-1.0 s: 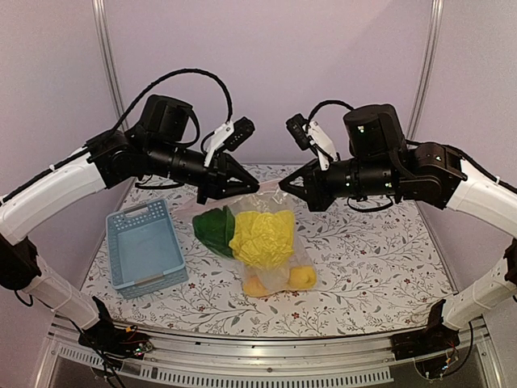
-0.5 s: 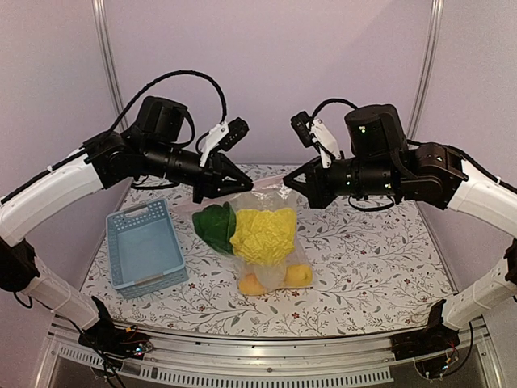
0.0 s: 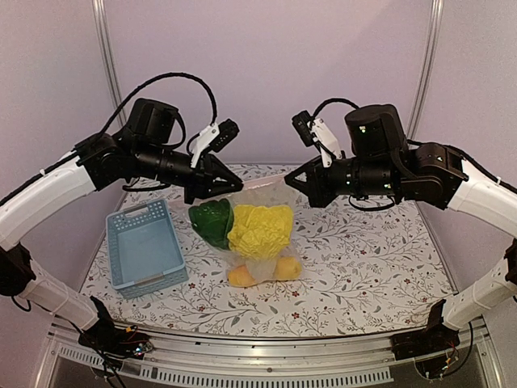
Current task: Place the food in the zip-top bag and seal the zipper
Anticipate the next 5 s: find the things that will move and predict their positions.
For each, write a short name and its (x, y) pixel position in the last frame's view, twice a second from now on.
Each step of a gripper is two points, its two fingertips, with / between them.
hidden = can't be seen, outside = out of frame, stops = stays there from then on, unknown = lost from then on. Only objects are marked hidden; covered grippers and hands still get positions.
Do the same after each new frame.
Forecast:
clear zip-top bag with food: (249, 229) (249, 229) (250, 230) (250, 230) (250, 229) (251, 225) (255, 223) (258, 221) (259, 217) stops
robot's left gripper: (239, 184)/(240, 186) (235, 172)/(240, 191) (238, 181)/(240, 191) (234, 187)/(235, 192) (233, 189)/(234, 191) (233, 189)/(234, 190) (228, 190)/(229, 191) (213, 189)/(214, 190) (201, 189)/(202, 190) (195, 189)/(195, 190) (193, 190)/(193, 191)
robot's right gripper: (289, 177)/(289, 177) (284, 183)/(284, 183) (283, 184)/(283, 184) (283, 184)/(283, 184) (283, 183)/(283, 183) (291, 174)/(291, 174) (299, 172)/(299, 172) (303, 170)/(303, 170) (307, 168)/(307, 168) stops

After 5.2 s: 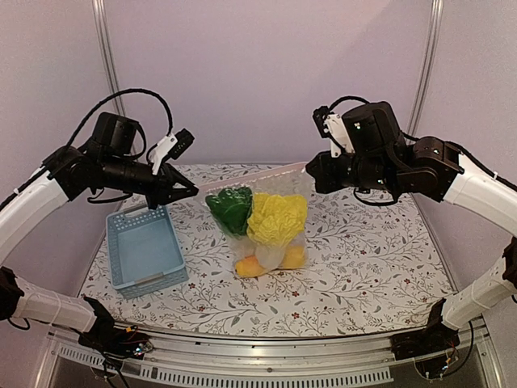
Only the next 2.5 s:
robot's left gripper: (195, 189)/(195, 191) (209, 189)/(213, 192) (187, 167)/(211, 173) (144, 179)/(170, 174) (103, 204)/(129, 193) (105, 206)/(132, 199)
robot's right gripper: (310, 167)/(310, 167) (301, 166)/(338, 159) (317, 167)/(352, 164) (350, 188)/(380, 192) (414, 191)/(439, 204) (415, 209)/(440, 219)

